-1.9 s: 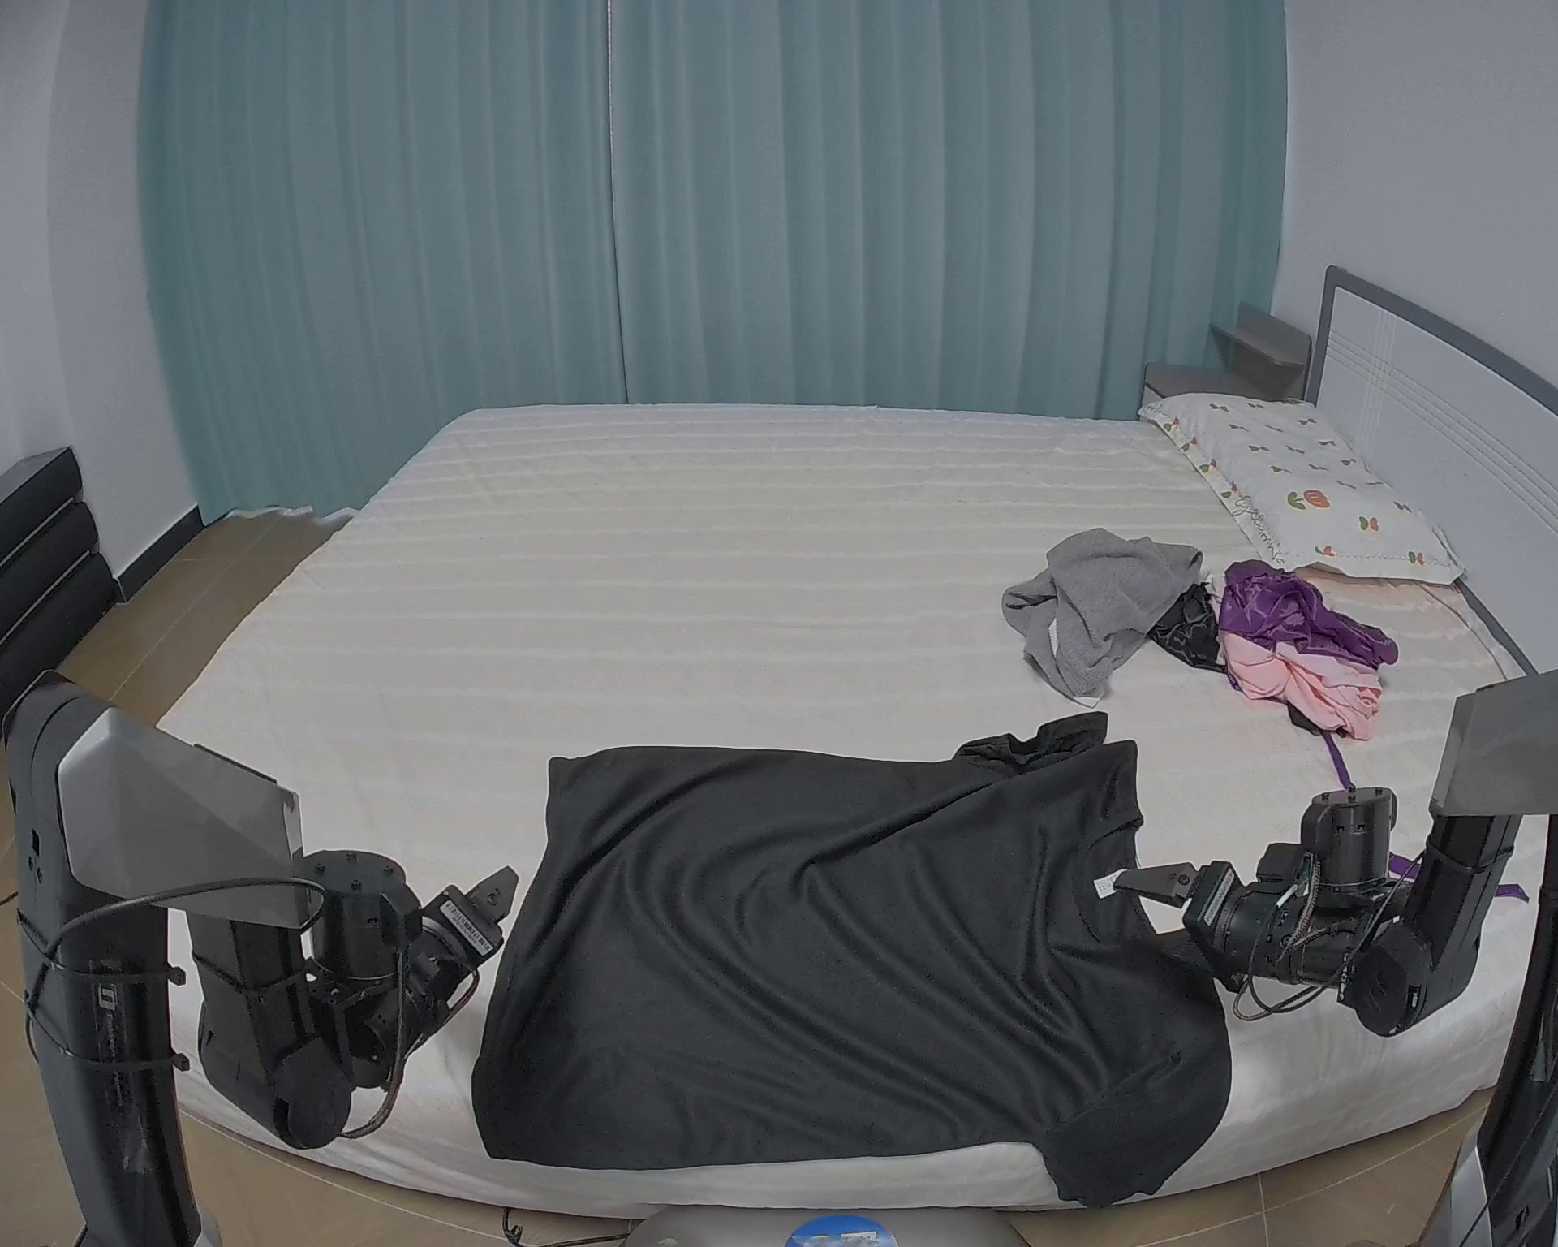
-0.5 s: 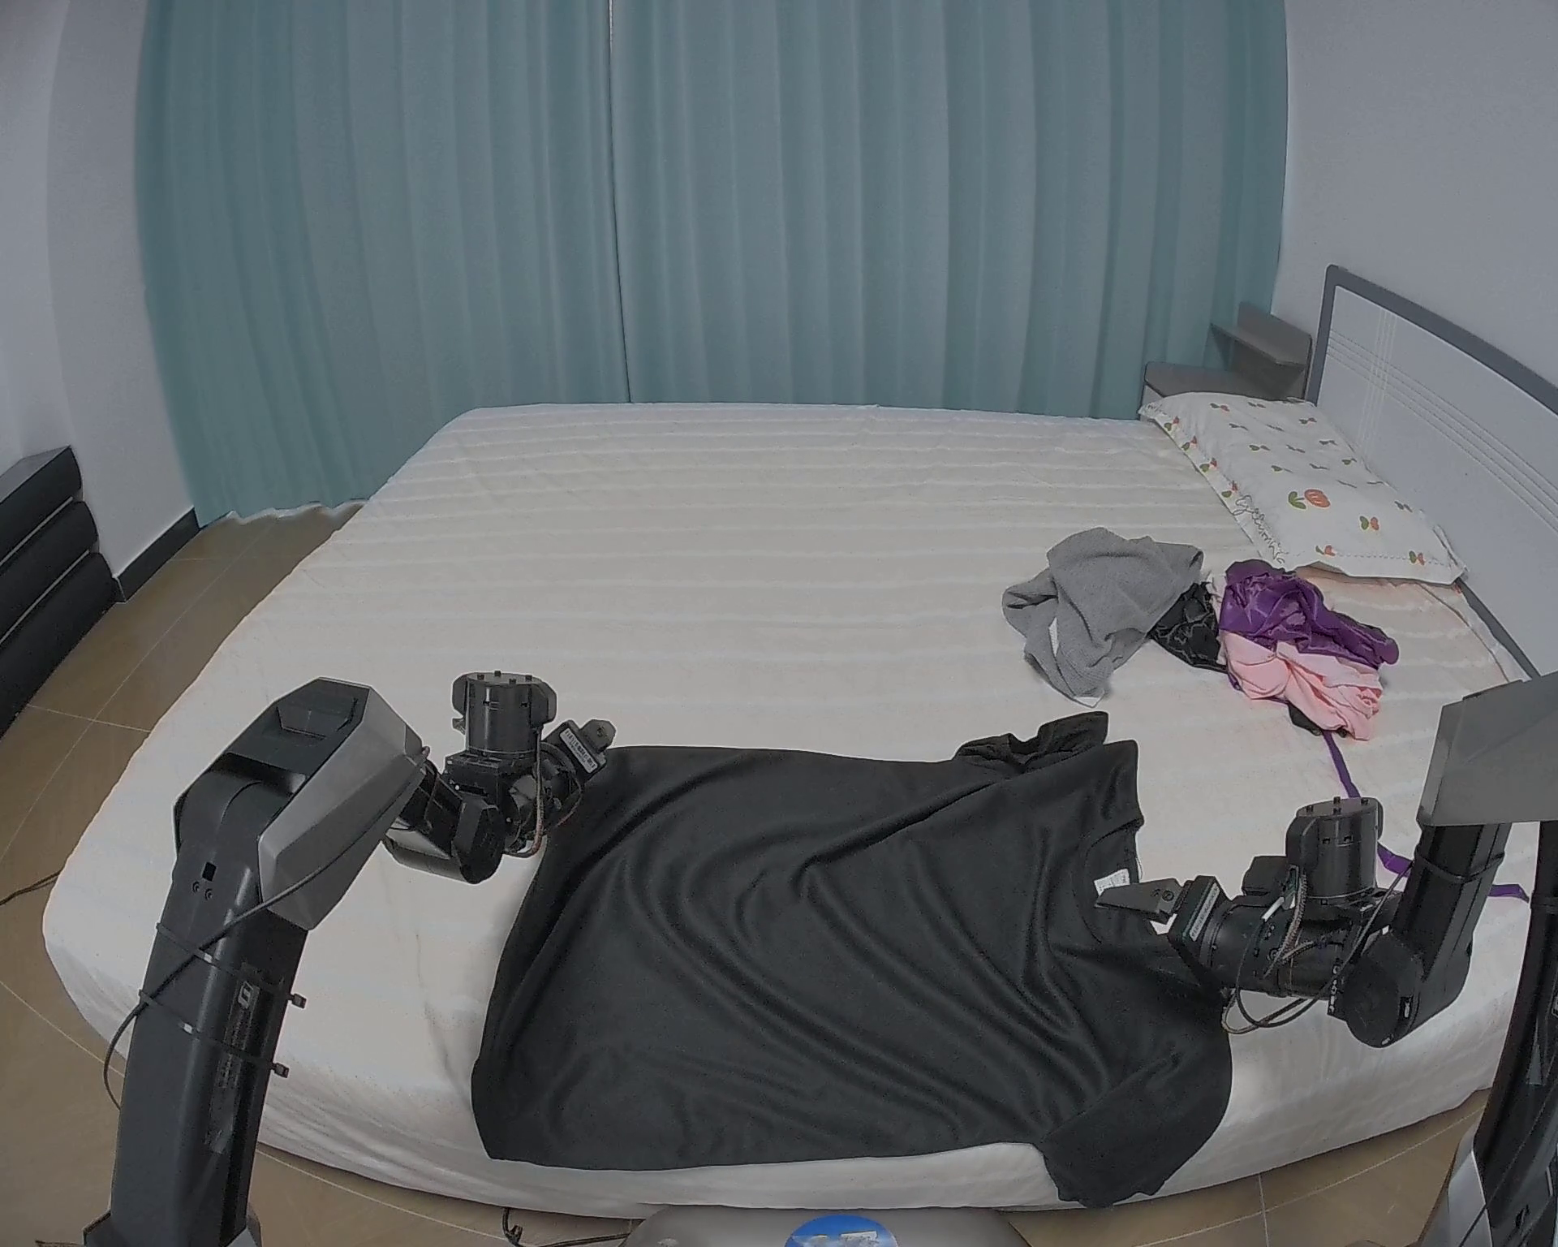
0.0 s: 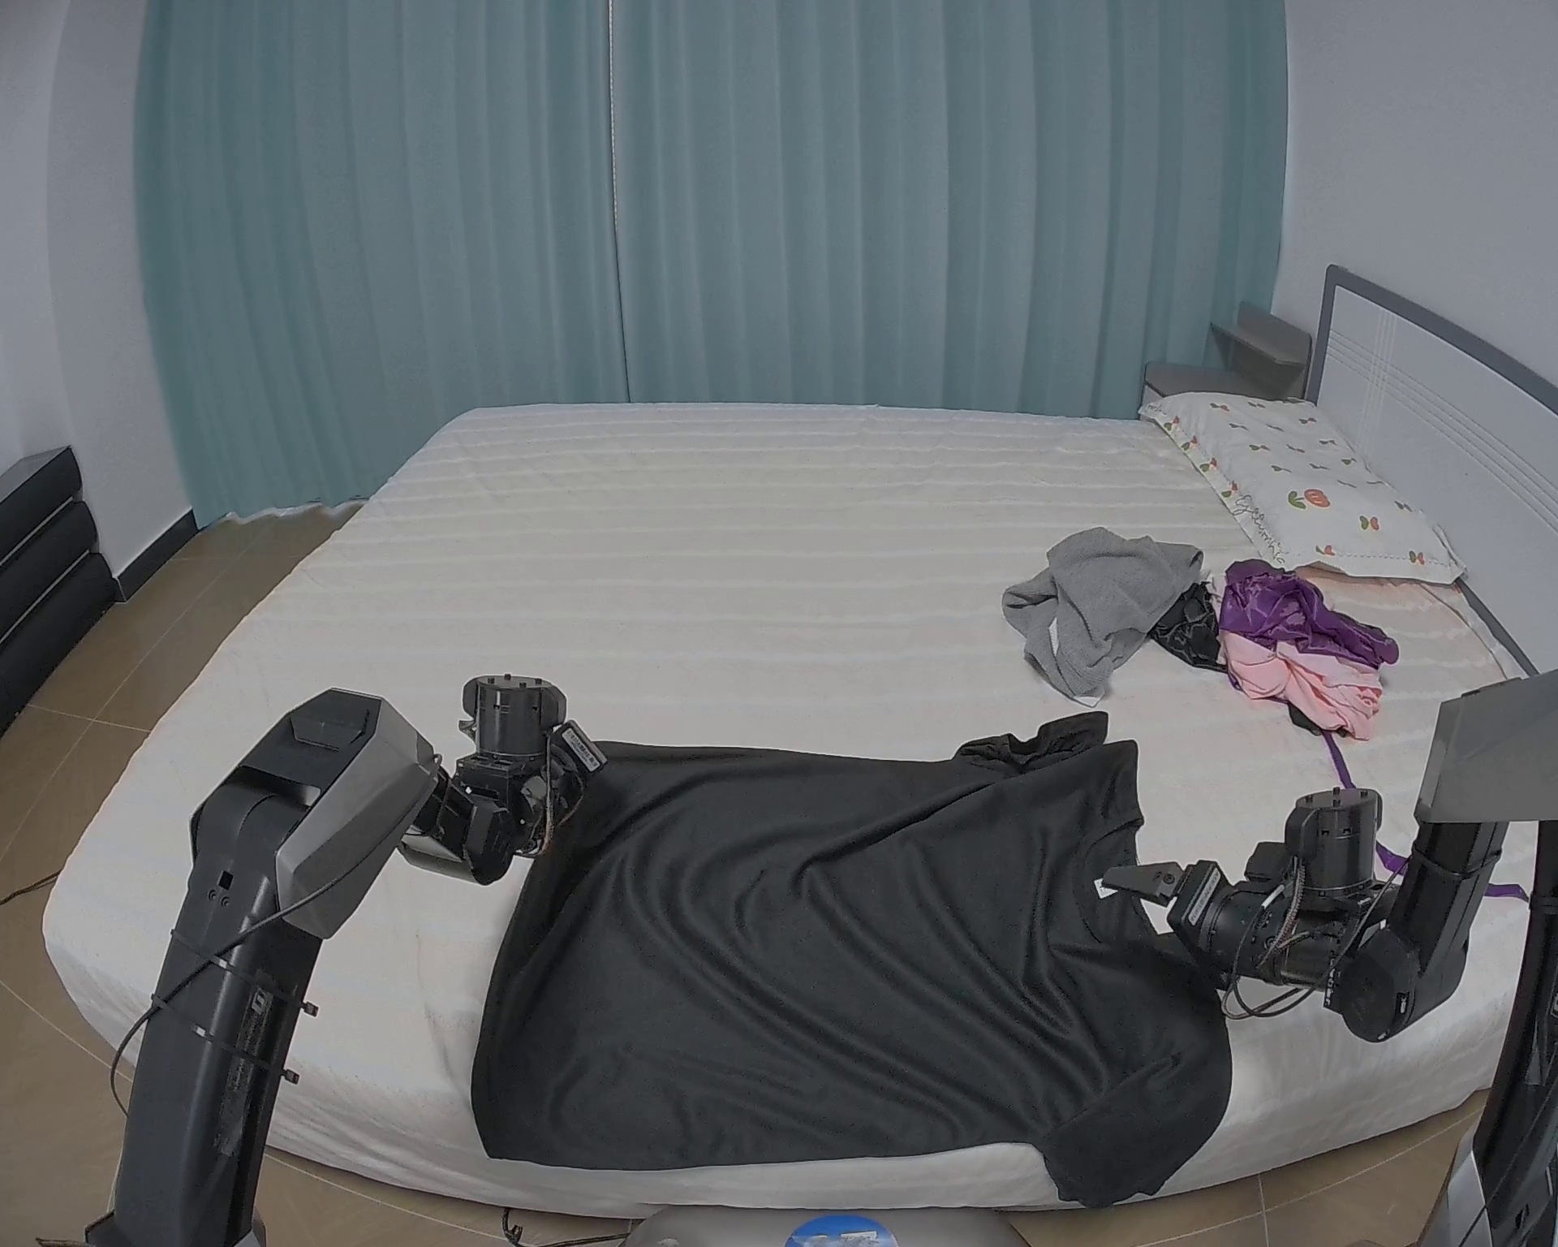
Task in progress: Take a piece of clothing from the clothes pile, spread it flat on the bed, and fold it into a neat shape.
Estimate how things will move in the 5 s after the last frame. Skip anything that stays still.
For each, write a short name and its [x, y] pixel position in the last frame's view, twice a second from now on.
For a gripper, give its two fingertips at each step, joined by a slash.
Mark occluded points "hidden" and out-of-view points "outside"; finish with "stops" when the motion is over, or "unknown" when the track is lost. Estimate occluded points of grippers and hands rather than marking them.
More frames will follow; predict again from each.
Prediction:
black T-shirt: [867, 957] [854, 945] [848, 939] [845, 932] [845, 926] [848, 897] [848, 893] [845, 913] [845, 913] [844, 901] [841, 870]
robot's left gripper: [563, 761]/[567, 758] [532, 702]/[536, 698] [514, 667]/[519, 664] [514, 669]/[518, 666] [503, 667]/[506, 663] [494, 657]/[498, 654] [507, 673]/[511, 669] [482, 718]/[547, 661] [457, 767]/[526, 708] [434, 887]/[507, 823] [443, 958]/[510, 884]
robot's right gripper: [1107, 881]/[1158, 944] [1094, 797]/[1144, 864] [1084, 719]/[1141, 776] [1070, 729]/[1122, 766] [1094, 720]/[1098, 722] [1114, 625]/[1118, 627] [1102, 648]/[1105, 651] [1069, 667]/[1126, 715] [1091, 728]/[1146, 785] [1130, 815]/[1182, 881] [1155, 851]/[1200, 922]

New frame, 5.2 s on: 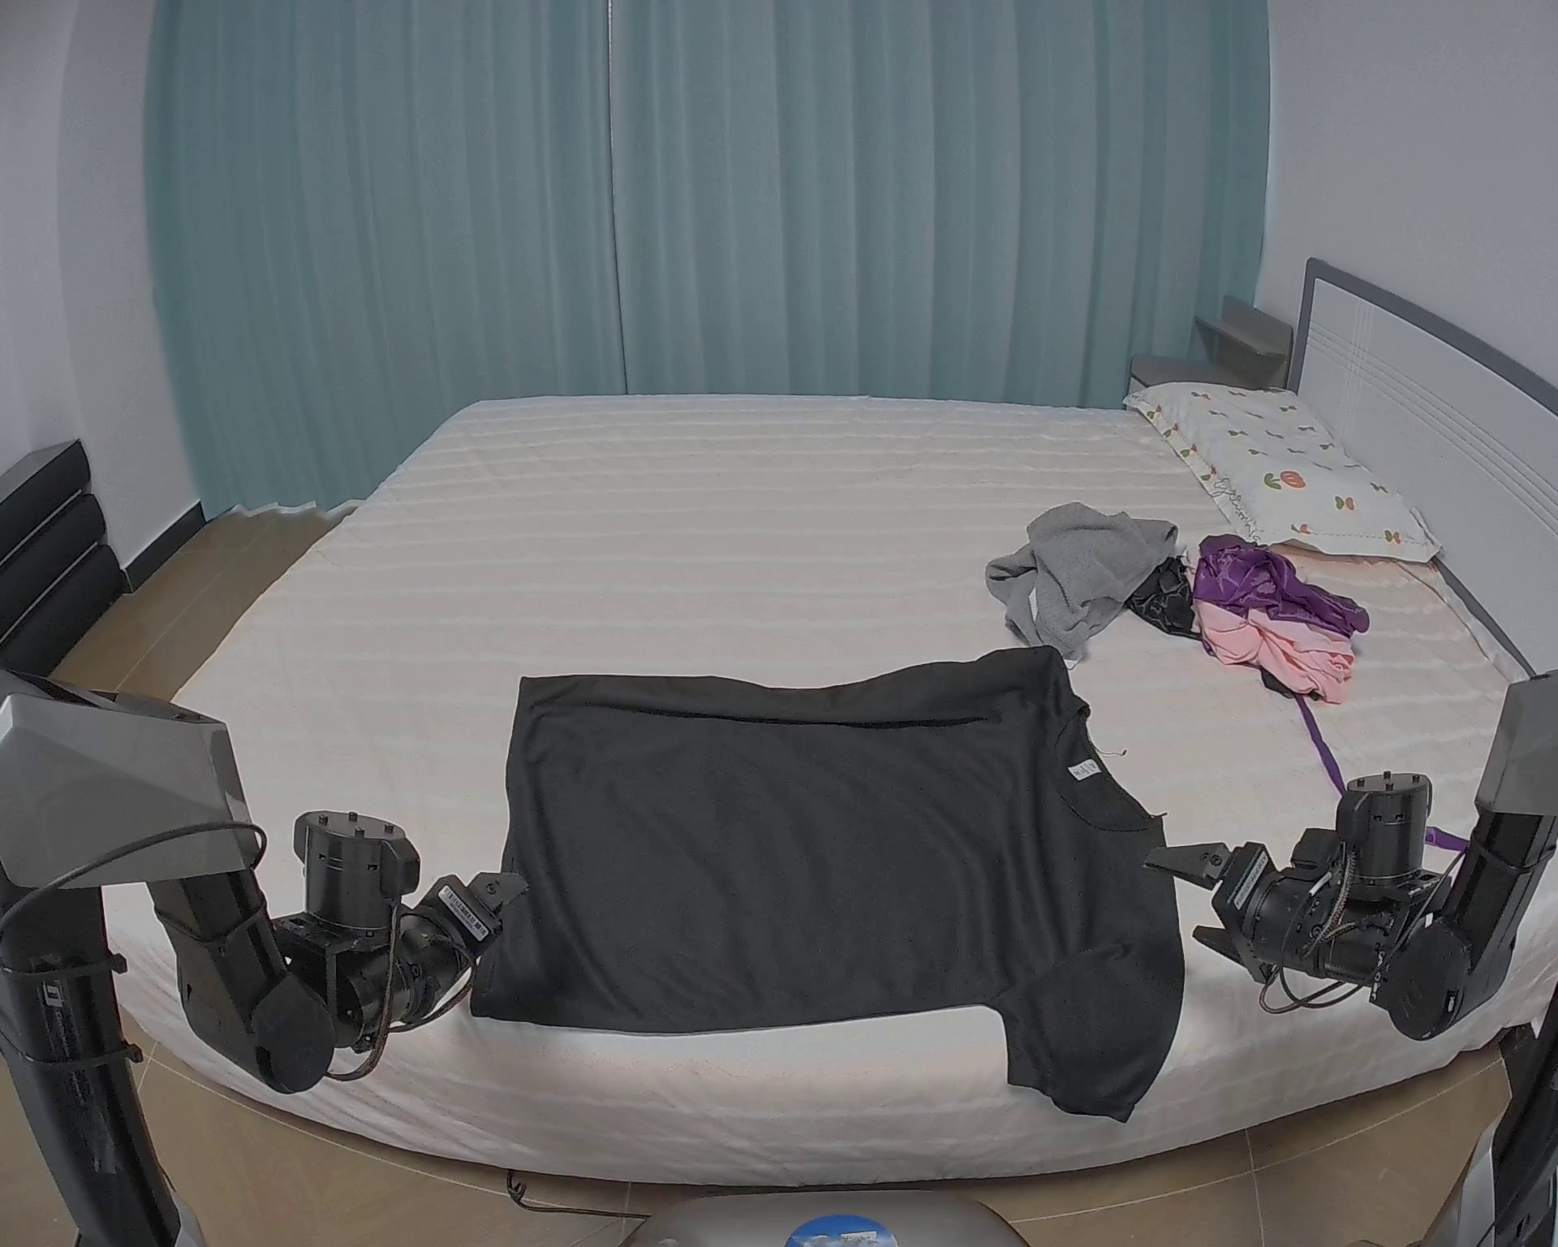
black T-shirt: [840, 857] [817, 861] [793, 864] stops
robot's left gripper: [451, 961]/[519, 888] [448, 986]/[519, 916] [411, 1013]/[486, 949] [404, 1026]/[479, 970] [420, 1000]/[424, 997] [390, 1017]/[395, 1015] [384, 1020]/[389, 1018] [385, 1018]/[390, 1016] [389, 1007]/[394, 1004] stops
robot's right gripper: [1153, 860]/[1199, 931] [1139, 884]/[1188, 951] [1137, 898]/[1187, 964] [1137, 899]/[1186, 965] [1138, 897]/[1185, 962] [1115, 923]/[1168, 982] [1094, 933]/[1152, 988] [1099, 926]/[1133, 952] [1121, 886]/[1124, 889] [1091, 886]/[1156, 931] [1111, 907]/[1115, 909]

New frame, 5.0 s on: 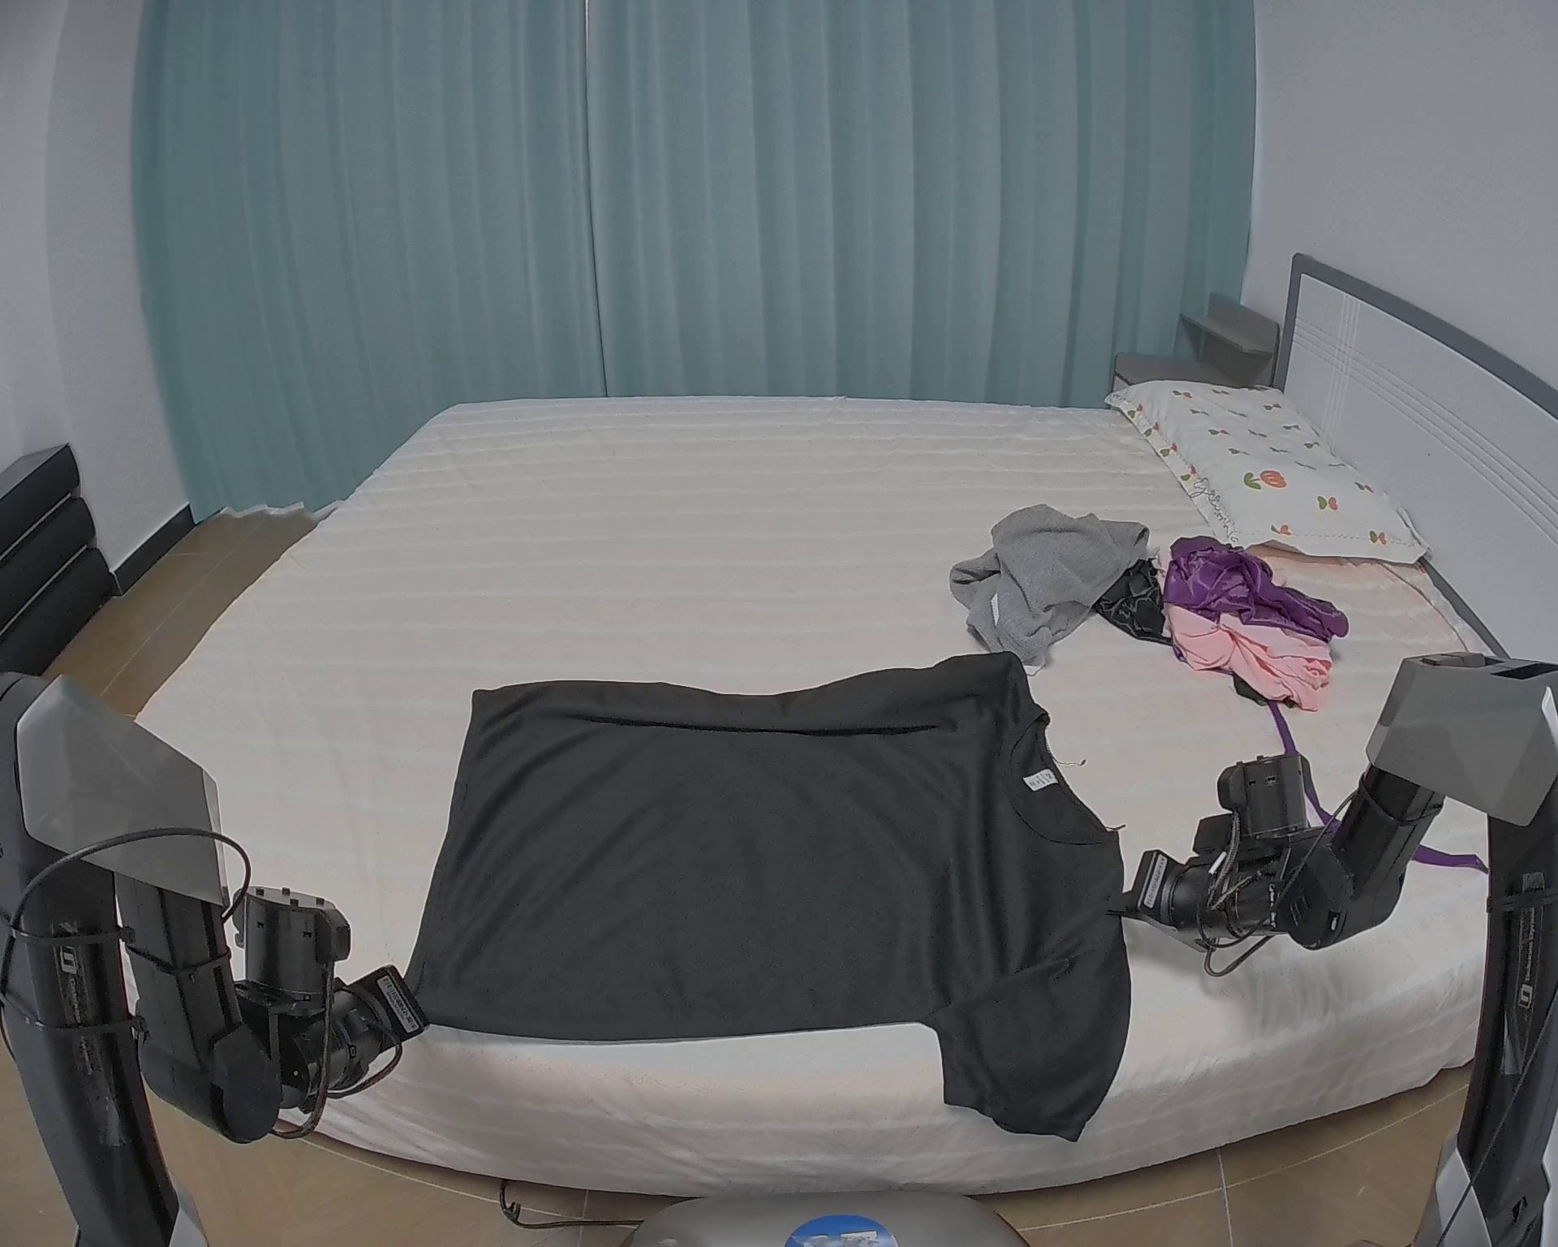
black T-shirt: [784, 865] [783, 864] [782, 863] [781, 862] [781, 862] [781, 862] [786, 862] [792, 874] [796, 905] [799, 941] [802, 964]
robot's left gripper: [392, 1005]/[397, 1003] [393, 1006]/[397, 1004] [393, 1007]/[398, 1005] [392, 1008]/[397, 1005] [393, 1007]/[397, 1005] [393, 1007]/[397, 1005] [386, 1004]/[391, 1002] [367, 1011]/[372, 1010] [356, 1061]/[362, 1060] [341, 1105]/[347, 1106] [327, 1121]/[333, 1121]
robot's right gripper: [1111, 907]/[1115, 909] [1107, 861]/[1111, 864] [1091, 857]/[1156, 899] [1084, 932]/[1148, 961] [1059, 965]/[1128, 989] [1098, 983]/[1102, 984] [1153, 999]/[1157, 1000] [1190, 1031]/[1193, 1033] [1195, 1065]/[1199, 1066] [1214, 1108]/[1217, 1109] [1232, 1132]/[1236, 1132]

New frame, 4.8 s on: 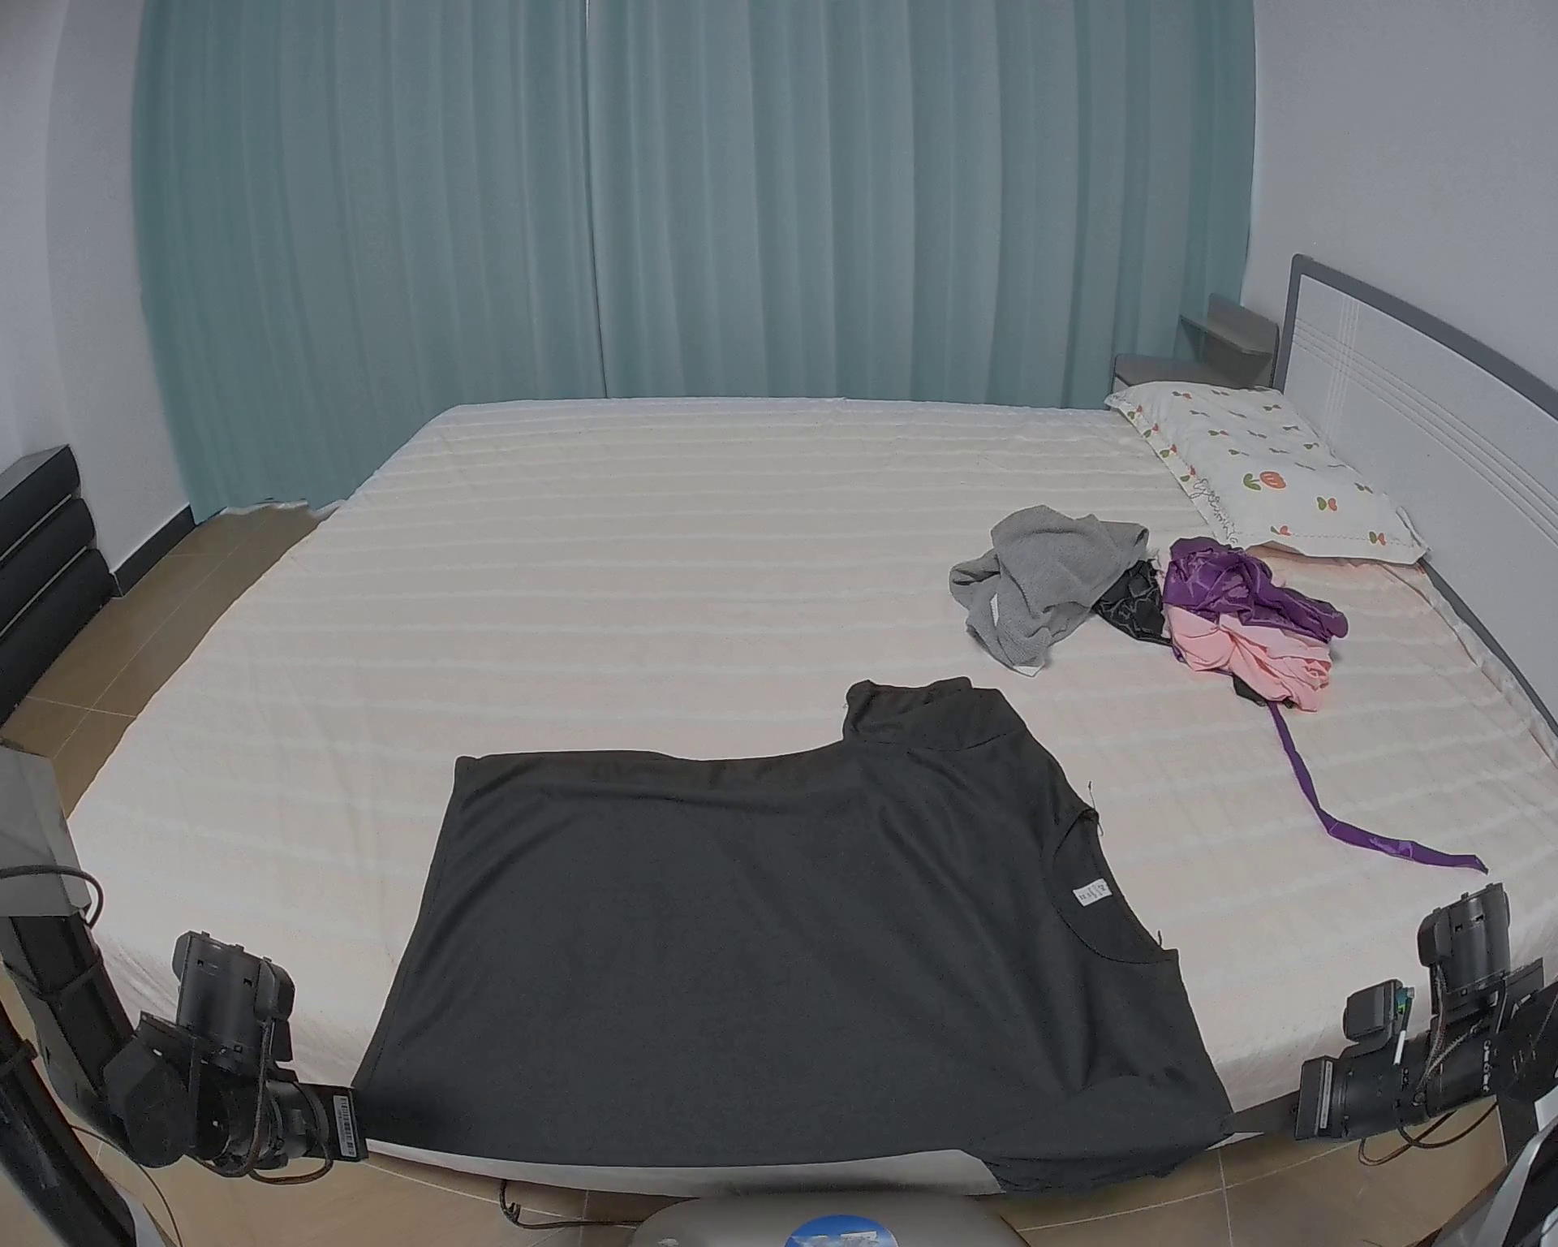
black T-shirt: [801, 960] [804, 970] [806, 970] [806, 950] [806, 930] [805, 921] [801, 903] stops
robot's left gripper: [332, 1118]/[338, 1118] [324, 1123]/[331, 1124] [324, 1091]/[330, 1092] [319, 952]/[324, 950] [319, 968]/[324, 967] [328, 974]/[333, 973] [331, 917]/[336, 915] [345, 935]/[350, 933] [373, 921]/[379, 919] [398, 919]/[403, 918] [406, 923]/[430, 917]
robot's right gripper: [1226, 1124]/[1229, 1124] [1239, 1135]/[1243, 1135] [1250, 1113]/[1254, 1113] [1255, 1020]/[1259, 1020] [1247, 1077]/[1251, 1077] [1250, 1037]/[1253, 1037] [1237, 966]/[1241, 966] [1226, 972]/[1230, 972] [1196, 931]/[1200, 932] [1170, 919]/[1174, 920] [1133, 919]/[1164, 928]

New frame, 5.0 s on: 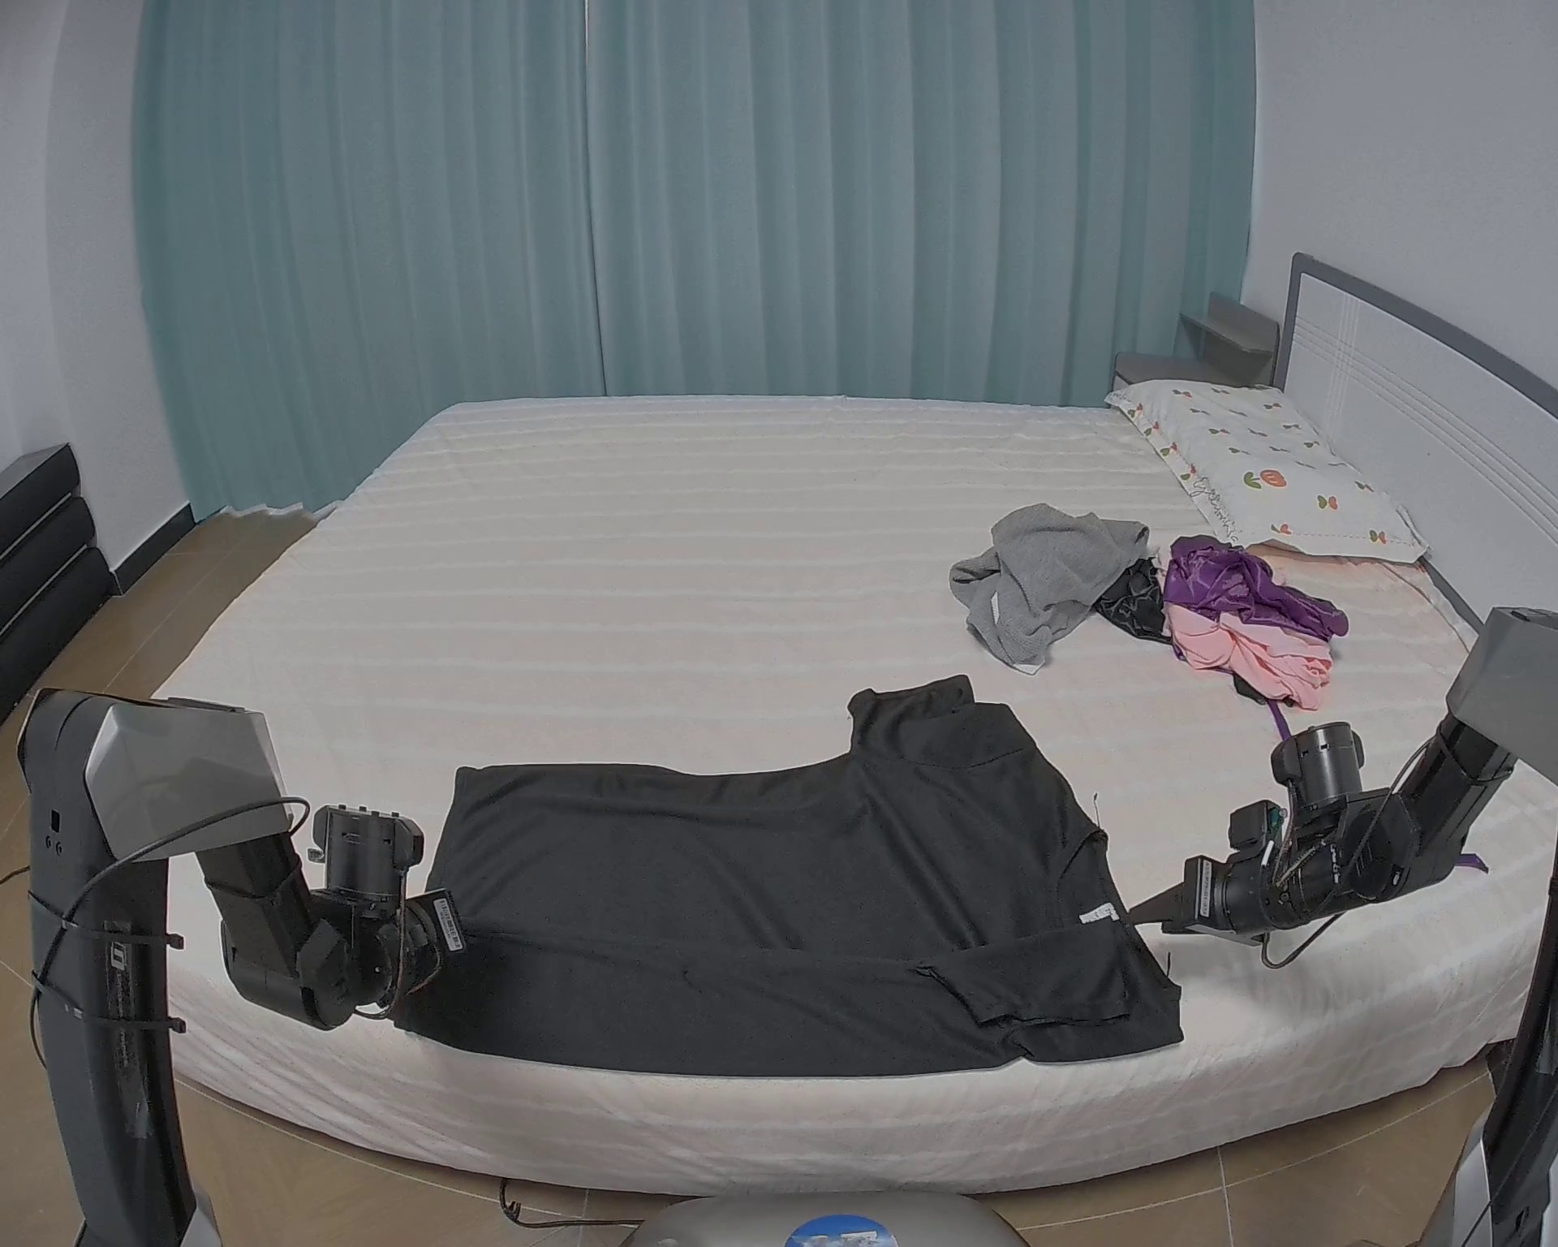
black T-shirt: [798, 906] [798, 906] [798, 916] [801, 938] stops
robot's left gripper: [406, 923]/[430, 917] [360, 921]/[450, 884] [369, 942]/[448, 886] [391, 965]/[464, 910] [395, 967]/[463, 910] [398, 971]/[466, 914] [394, 968]/[461, 911] [382, 953]/[451, 895] [402, 926]/[472, 868] [425, 929]/[455, 909] [415, 934]/[419, 932]
robot's right gripper: [1133, 919]/[1164, 928] [1127, 894]/[1195, 928] [1132, 890]/[1187, 943] [1121, 920]/[1178, 967] [1077, 918]/[1139, 952] [1066, 937]/[1133, 962] [1099, 955]/[1103, 957] [1128, 943]/[1131, 944] stops

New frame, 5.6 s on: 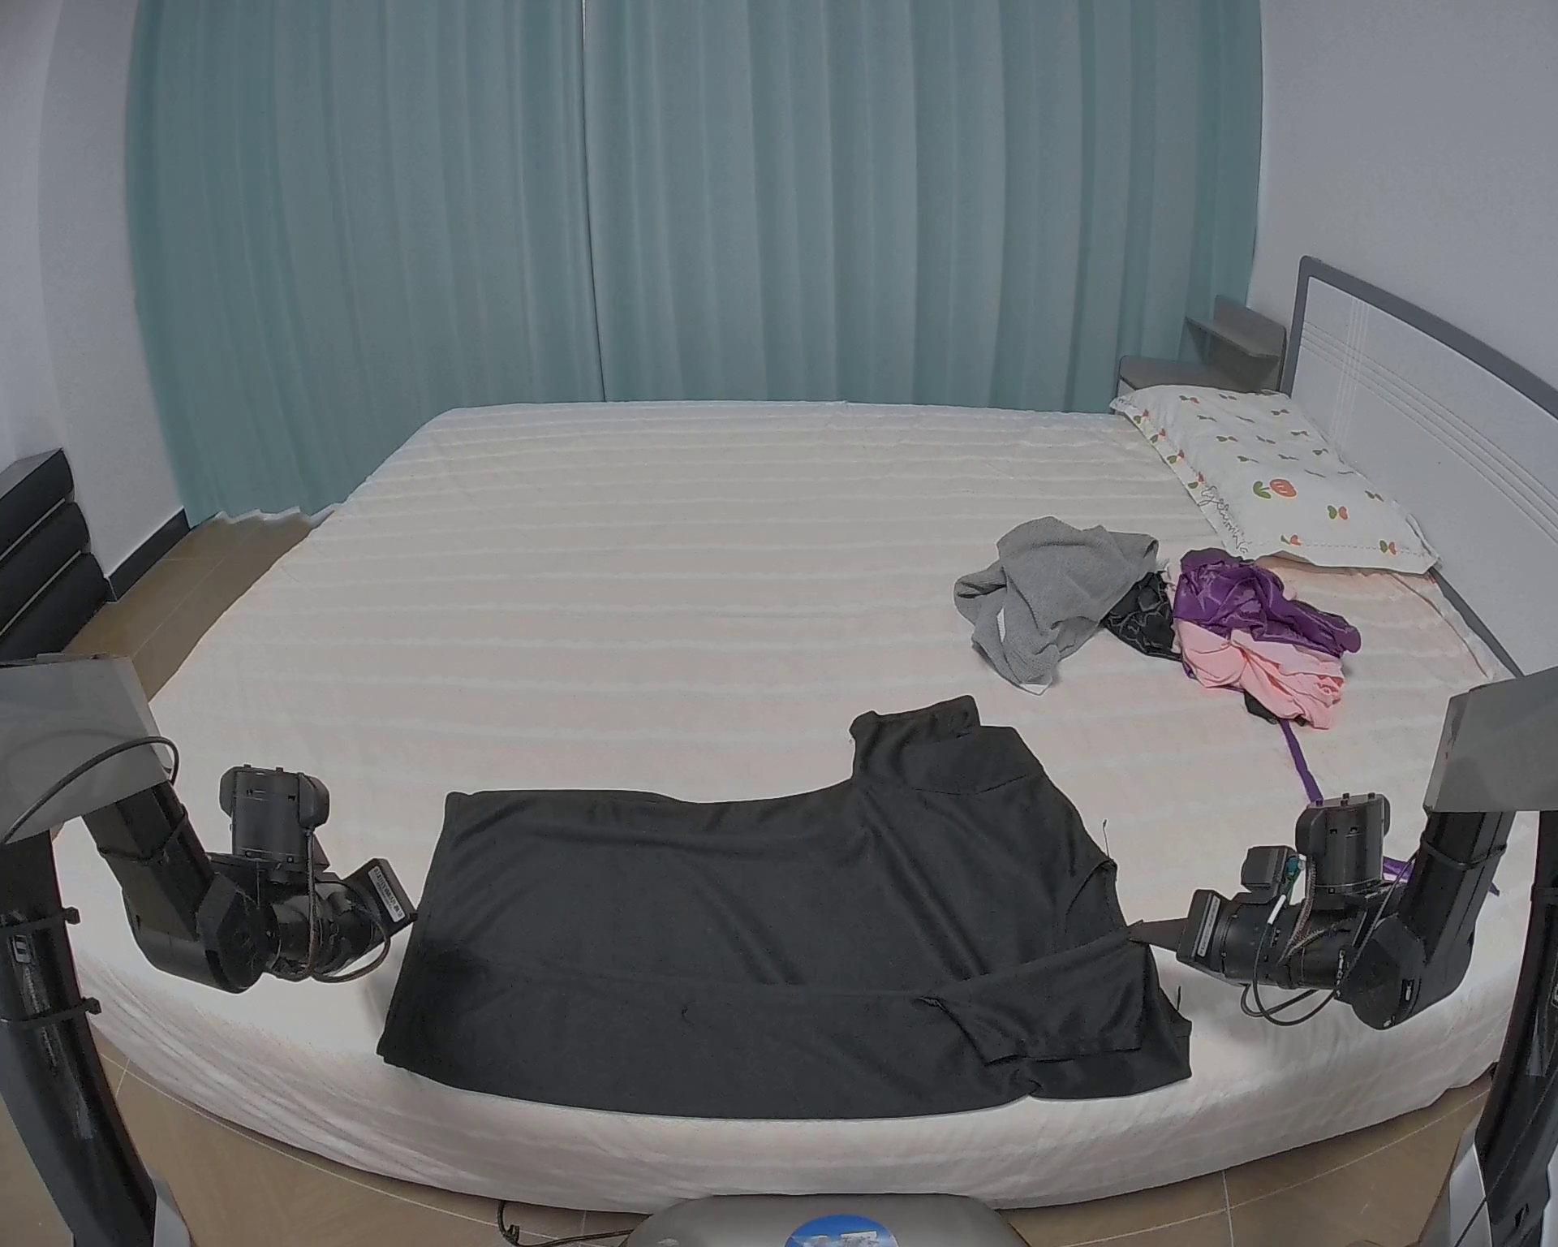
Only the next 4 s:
robot's left gripper: [399, 919]/[404, 916] [420, 940]/[497, 892] [437, 950]/[442, 948] [407, 948]/[411, 946] [374, 947]/[379, 944] [343, 963]/[348, 960] [322, 974]/[327, 971] [319, 1003]/[324, 1002] [330, 991]/[335, 989]
robot's right gripper: [1135, 933]/[1139, 934] [1131, 940]/[1134, 941] [1131, 941]/[1134, 942] [1133, 942]/[1136, 944] [1148, 924]/[1151, 925] [1177, 948]/[1180, 949] [1188, 950]/[1191, 952] [1206, 993]/[1209, 994] [1203, 970]/[1206, 971]

